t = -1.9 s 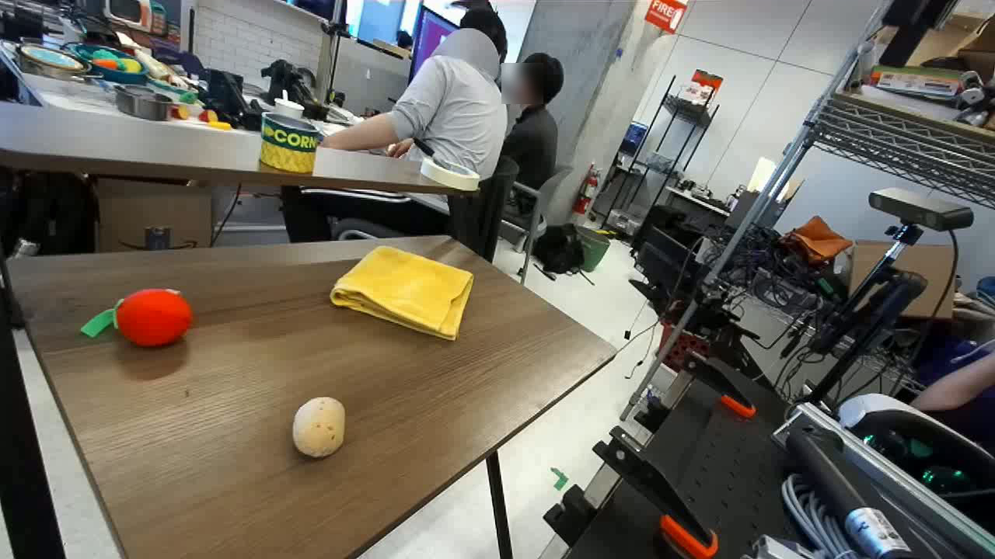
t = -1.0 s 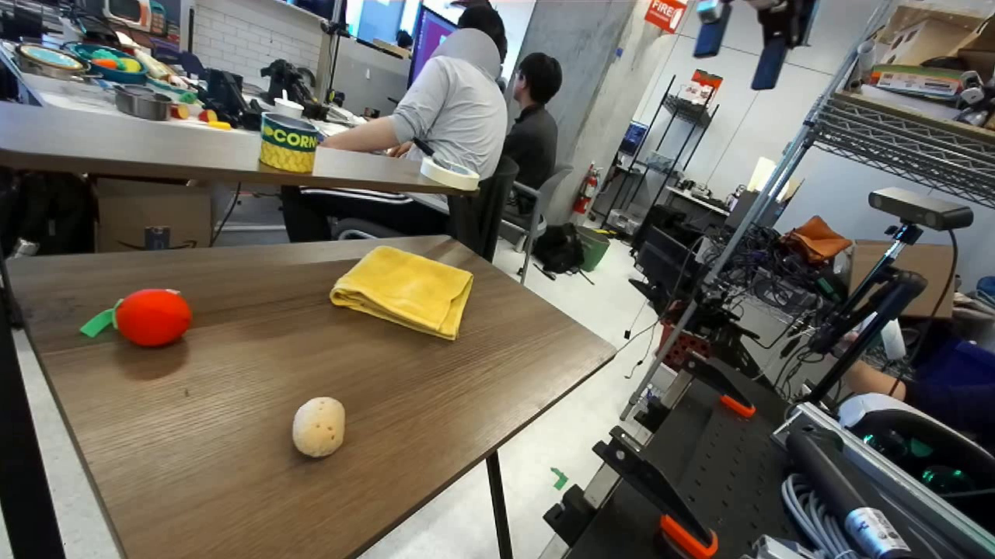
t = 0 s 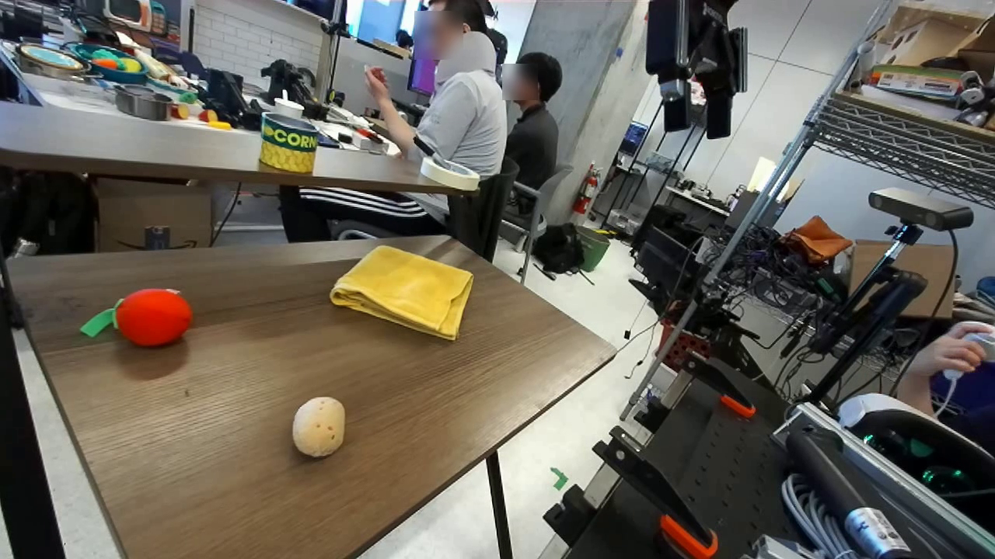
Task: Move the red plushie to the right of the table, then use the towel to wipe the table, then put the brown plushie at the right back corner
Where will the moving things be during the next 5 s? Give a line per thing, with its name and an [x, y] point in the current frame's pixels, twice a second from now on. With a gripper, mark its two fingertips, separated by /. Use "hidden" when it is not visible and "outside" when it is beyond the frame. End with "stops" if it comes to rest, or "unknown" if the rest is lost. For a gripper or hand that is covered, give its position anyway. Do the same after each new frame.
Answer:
gripper: [718, 138]/[680, 133] [686, 193]/[640, 177] [651, 239]/[605, 227] [589, 161]/[524, 93] [607, 179]/[548, 128] [625, 192]/[581, 196] [562, 161]/[504, 154] [538, 148]/[480, 140] [509, 163]/[448, 162] [492, 216]/[431, 223] [445, 240]/[380, 243]

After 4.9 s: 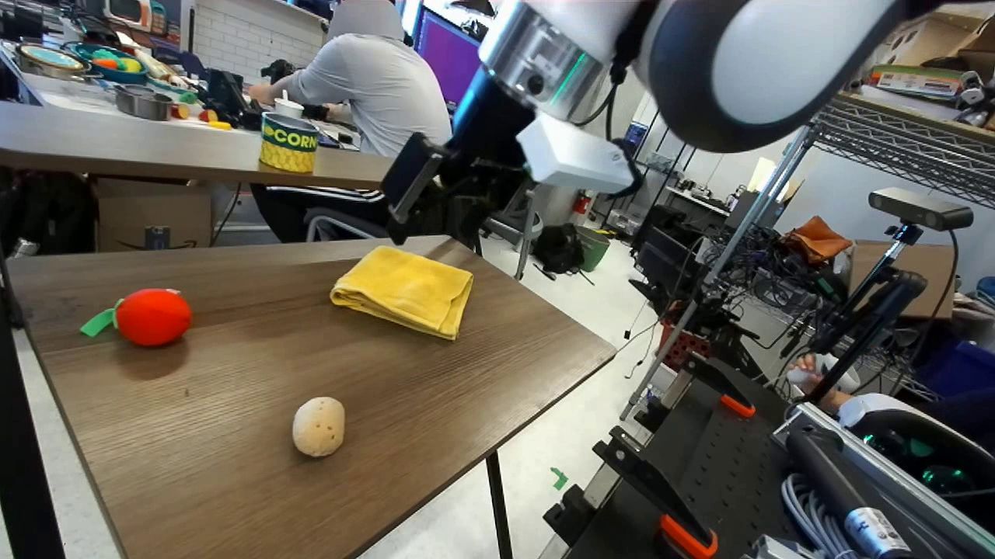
red tomato plushie: [151, 317] [151, 317] [151, 317] [151, 317] [151, 317] [152, 317] [190, 294] [283, 237] [389, 214] [513, 242] [553, 272]
gripper: [459, 235]/[396, 239] [330, 268]/[244, 263] [216, 270]/[89, 261] [264, 298]/[161, 297] [255, 324]/[155, 328] [199, 299]/[86, 295] [180, 325]/[132, 324] [228, 262]/[196, 256] [427, 219]/[407, 213] [553, 249]/[538, 244] [570, 292]/[555, 287]

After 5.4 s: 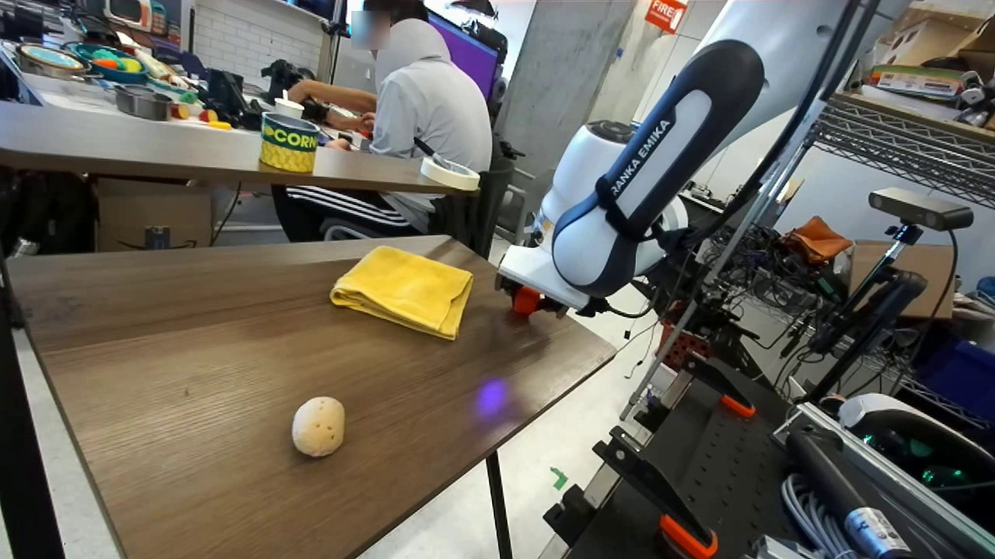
red tomato plushie: [527, 298] [501, 292] [489, 289] hidden hidden hidden hidden hidden hidden hidden [485, 287]
folded yellow towel: [406, 290] [404, 290] [399, 289] [396, 289] [391, 295] [374, 317] [358, 339] [359, 334] [343, 327] [386, 305] [345, 301]
gripper: [529, 314]/[514, 307] [509, 308]/[475, 288] [455, 268]/[408, 231] [429, 302]/[377, 266] [424, 333]/[372, 301] [409, 379]/[341, 352] [407, 397]/[332, 375] [409, 384]/[335, 366] [391, 375]/[316, 358] [440, 341]/[382, 321] [391, 345]/[327, 322]

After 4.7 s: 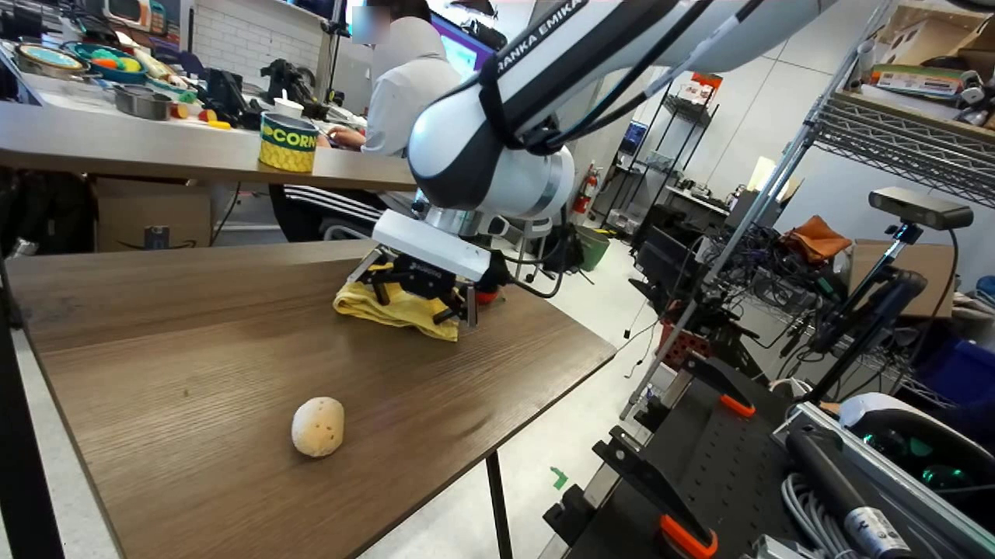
folded yellow towel: [398, 298] [299, 304] [305, 298] [313, 295] [290, 296] [260, 298] [238, 299] [217, 301] [240, 299] [304, 294] [337, 290]
gripper: [435, 340]/[377, 320] [343, 352]/[271, 323] [353, 342]/[281, 318] [363, 238]/[281, 223] [382, 240]/[318, 236] [340, 284]/[277, 269] [289, 234]/[212, 206] [302, 263]/[219, 244] [302, 327]/[223, 310] [353, 320]/[283, 311] [455, 300]/[402, 298]

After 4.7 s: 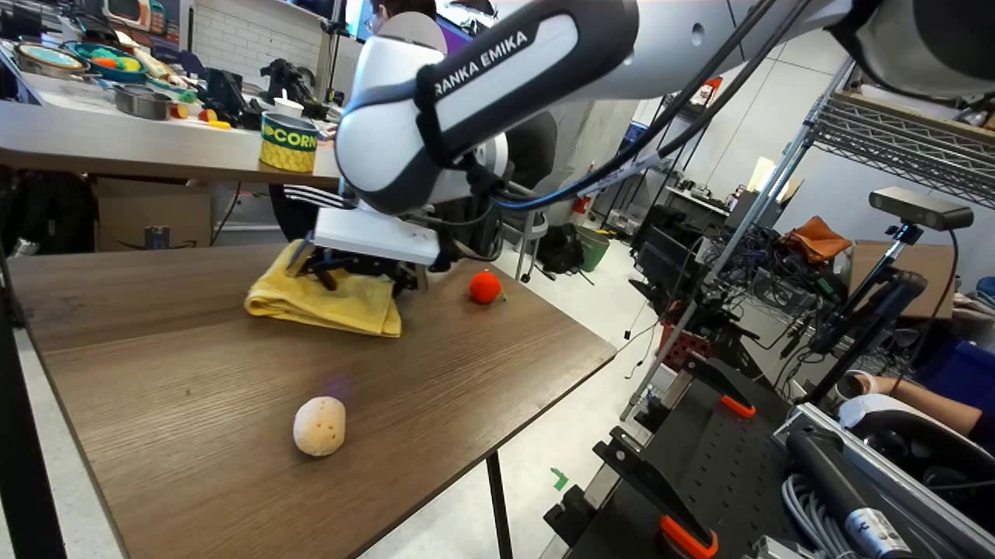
folded yellow towel: [325, 292] [344, 289] [363, 287] [370, 287] [370, 286] [348, 286] [311, 289] [274, 292] [274, 301] [294, 313] [314, 325]
gripper: [390, 310]/[328, 303] [460, 299]/[407, 298] [433, 276]/[373, 274] [426, 278]/[367, 273] [409, 303]/[351, 294] [435, 293]/[384, 283] [373, 300]/[310, 292] [293, 317]/[210, 313] [411, 290]/[356, 282] [437, 289]/[385, 281] [370, 326]/[299, 327]

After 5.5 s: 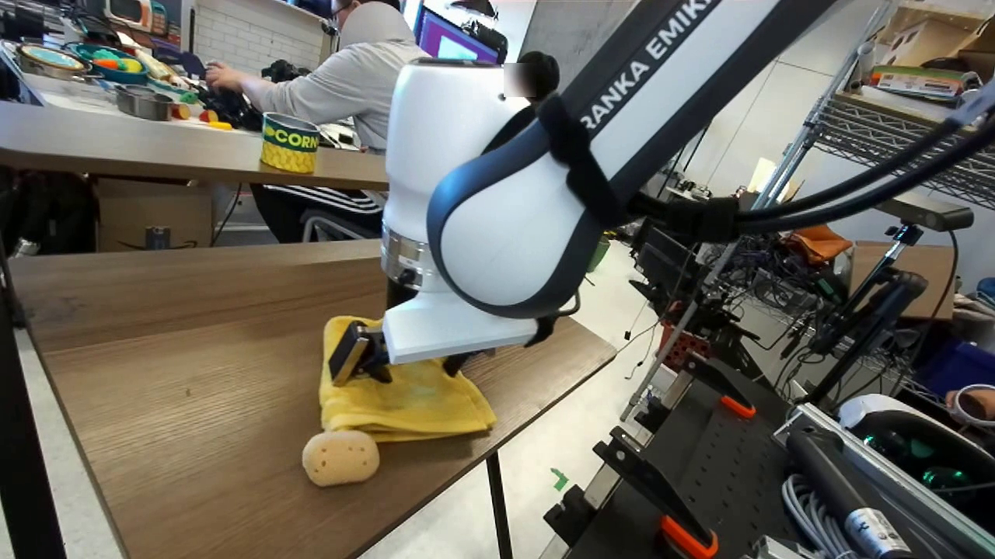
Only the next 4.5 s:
folded yellow towel: [400, 385] [499, 405] [527, 356] [494, 337] [411, 337] [337, 342] [289, 356] stops
gripper: [449, 380]/[378, 397] [546, 387]/[482, 412] [563, 344]/[508, 353] [543, 335]/[492, 332] [449, 343]/[388, 333] [392, 341]/[322, 333] [333, 302]/[225, 307] [305, 370]/[172, 409] [348, 410]/[235, 455] [385, 439]/[285, 490]

